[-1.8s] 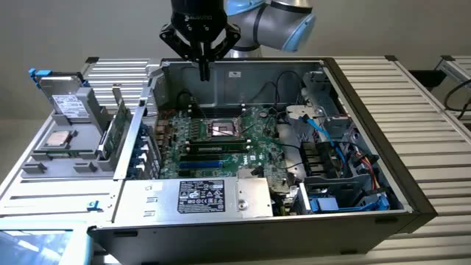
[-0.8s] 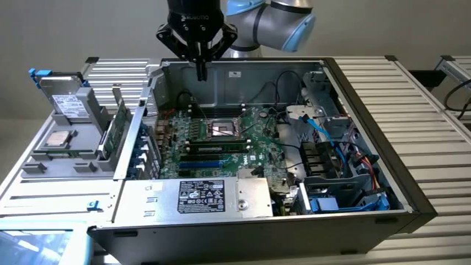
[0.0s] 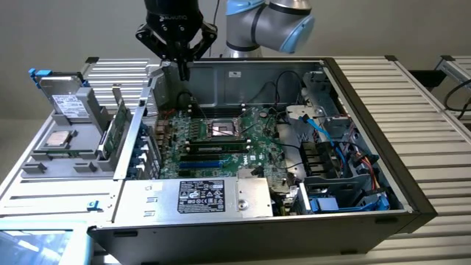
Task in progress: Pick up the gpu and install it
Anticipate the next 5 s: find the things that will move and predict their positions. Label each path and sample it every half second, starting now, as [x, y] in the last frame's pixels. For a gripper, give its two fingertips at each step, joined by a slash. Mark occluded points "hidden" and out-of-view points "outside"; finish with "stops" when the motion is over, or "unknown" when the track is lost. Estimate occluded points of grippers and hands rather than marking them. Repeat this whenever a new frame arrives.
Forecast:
gripper: [186, 76]/[185, 76] [174, 76]/[173, 76] [161, 76]/[160, 76] [148, 76]/[147, 76] [136, 76]/[135, 76] [123, 77]/[122, 77] [111, 77]/[110, 77] [99, 77]/[98, 77] [94, 76]/[93, 76] stops

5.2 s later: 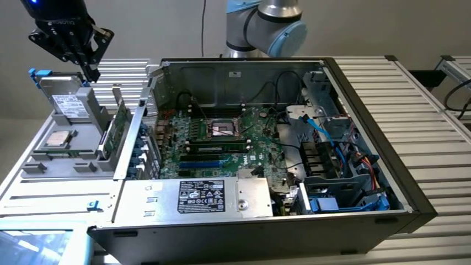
gripper: [94, 78]/[93, 78] [94, 78]/[93, 78] [95, 78]/[93, 78] [101, 79]/[86, 78] [104, 78]/[83, 77] [102, 80]/[81, 80] [99, 84]/[78, 83] [99, 87]/[78, 86] [101, 90]/[80, 90] [103, 92]/[82, 92] [104, 95]/[84, 95]

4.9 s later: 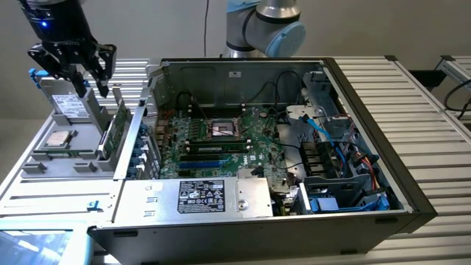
gripper: [104, 94]/[84, 94] [104, 96]/[84, 95] [105, 98]/[85, 98] [105, 101]/[85, 101] [106, 105]/[86, 105] [108, 108]/[88, 108] [109, 111]/[90, 111] [111, 114]/[92, 114] [112, 119]/[93, 119] [113, 122]/[95, 122] [114, 124]/[96, 124]

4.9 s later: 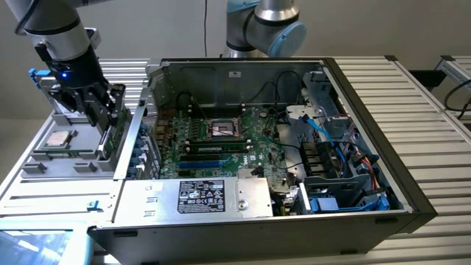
gripper: [114, 123]/[95, 123] [115, 126]/[97, 126] [117, 129]/[99, 128] [118, 131]/[100, 130] [119, 132]/[101, 132] [120, 133]/[102, 133] [120, 134]/[103, 133] [121, 135]/[103, 134] [121, 135]/[104, 135] [118, 136]/[107, 135] [117, 136]/[109, 135]

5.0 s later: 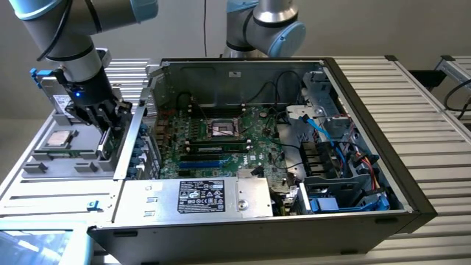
green graphics card: [114, 131] [111, 126] [107, 120] [104, 115] [100, 109] [98, 102] [96, 94] [94, 85] [101, 75] [107, 66] [120, 64]
gripper: [117, 136]/[109, 135] [115, 132]/[107, 132] [112, 125]/[103, 125] [108, 118]/[99, 117] [104, 110]/[95, 110] [100, 102]/[91, 101] [97, 93]/[87, 92] [99, 83]/[89, 83] [105, 73]/[95, 72] [113, 63]/[103, 63] [125, 60]/[114, 59]

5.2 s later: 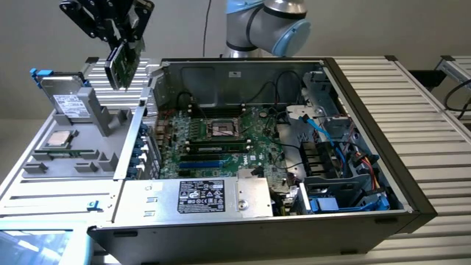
green graphics card: [125, 63] [138, 62] [150, 61] [161, 60] [173, 60] [185, 60] [200, 60] [213, 60] [225, 60] [238, 60] [247, 60]
gripper: [130, 59]/[119, 58] [143, 57]/[132, 57] [155, 56]/[144, 55] [168, 55]/[157, 55] [181, 55]/[170, 54] [193, 55]/[183, 54] [206, 55]/[196, 54] [218, 55]/[207, 55] [229, 55]/[218, 55] [241, 55]/[230, 55] [252, 55]/[242, 55]

